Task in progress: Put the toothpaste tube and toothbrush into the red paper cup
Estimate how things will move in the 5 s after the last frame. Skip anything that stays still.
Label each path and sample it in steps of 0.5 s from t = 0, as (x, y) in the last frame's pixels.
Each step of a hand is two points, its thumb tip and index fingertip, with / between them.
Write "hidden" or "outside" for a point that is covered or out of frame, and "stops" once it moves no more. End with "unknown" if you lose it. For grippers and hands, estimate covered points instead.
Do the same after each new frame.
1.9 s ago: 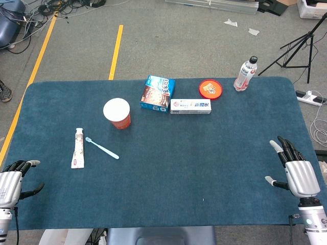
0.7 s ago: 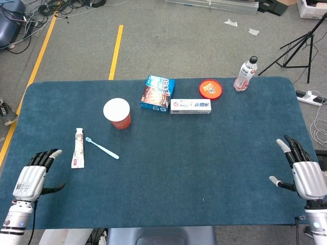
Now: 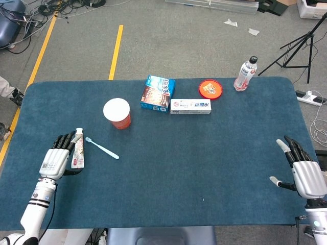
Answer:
white toothpaste tube: (78, 150) (78, 150) (78, 150) (78, 150) (76, 149) (73, 147) stops
left robot hand: (82, 169)/(81, 136) (84, 162)/(82, 130) (88, 158)/(86, 128) (86, 158)/(83, 128) (81, 157)/(77, 128) (69, 156)/(65, 125) (66, 152)/(62, 122) (76, 153)/(71, 132) (79, 154)/(75, 137) (80, 154)/(77, 138) (81, 152)/(78, 141)

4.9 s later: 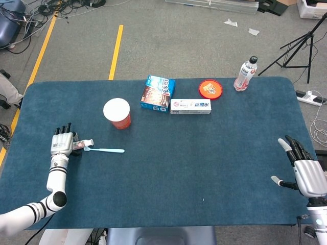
white toothpaste tube: (71, 146) (71, 146) (72, 145) (73, 143) (73, 134) (77, 124) (84, 115) (94, 106) (105, 105) (112, 106) (117, 106)
left robot hand: (81, 153)/(78, 140) (81, 151)/(78, 141) (82, 149)/(78, 140) (82, 146)/(78, 138) (78, 137)/(74, 130) (79, 126)/(75, 118) (88, 118)/(83, 109) (98, 109)/(94, 100) (108, 109)/(104, 99) (115, 109)/(111, 100) (121, 109)/(116, 99)

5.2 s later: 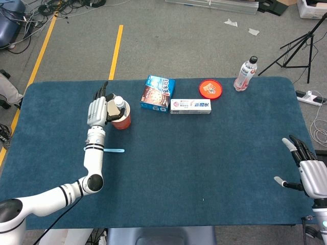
white toothpaste tube: (120, 106) (119, 107) (118, 109) (119, 110) (115, 110) (113, 110) (112, 111) stops
left robot hand: (123, 108)/(119, 99) (123, 109)/(118, 100) (122, 112)/(117, 103) (122, 114)/(117, 104) (118, 114)/(112, 104) (116, 113)/(110, 101) (113, 112)/(109, 97) (112, 112)/(108, 96) (111, 113)/(106, 93) (102, 126)/(99, 105) (97, 145)/(97, 139)

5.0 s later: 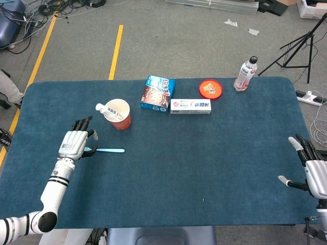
left robot hand: (97, 145)/(97, 139) (101, 157)/(102, 144) (103, 157)/(102, 147) (106, 156)/(105, 147) (109, 156)/(107, 147) (110, 155)/(108, 147) (110, 154)/(108, 147) (111, 154)/(108, 148) (111, 154)/(108, 150) (109, 154)/(107, 150) (105, 151)/(102, 146)

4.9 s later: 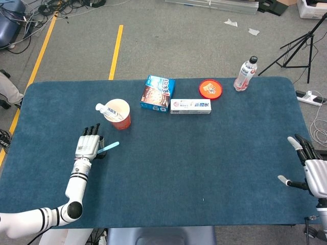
light blue toothbrush: (101, 151) (95, 141) (94, 130) (104, 115) (115, 106) (123, 101) (129, 100) (131, 102) (130, 105) (128, 110) (128, 109)
left robot hand: (106, 153)/(103, 148) (101, 143)/(97, 138) (100, 131)/(96, 127) (109, 114)/(105, 111) (120, 105)/(116, 101) (129, 100)/(124, 96) (135, 99)/(130, 95) (136, 100)/(132, 97) (135, 104)/(131, 101) (133, 109)/(129, 105) (131, 112)/(130, 95)

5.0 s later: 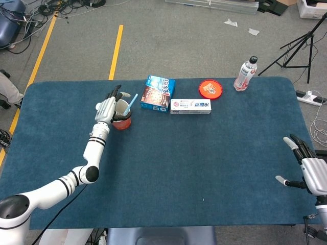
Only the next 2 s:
left robot hand: (131, 112)/(130, 95) (133, 115)/(132, 96) (107, 134)/(107, 113) (80, 156)/(82, 132) (63, 171)/(66, 147)

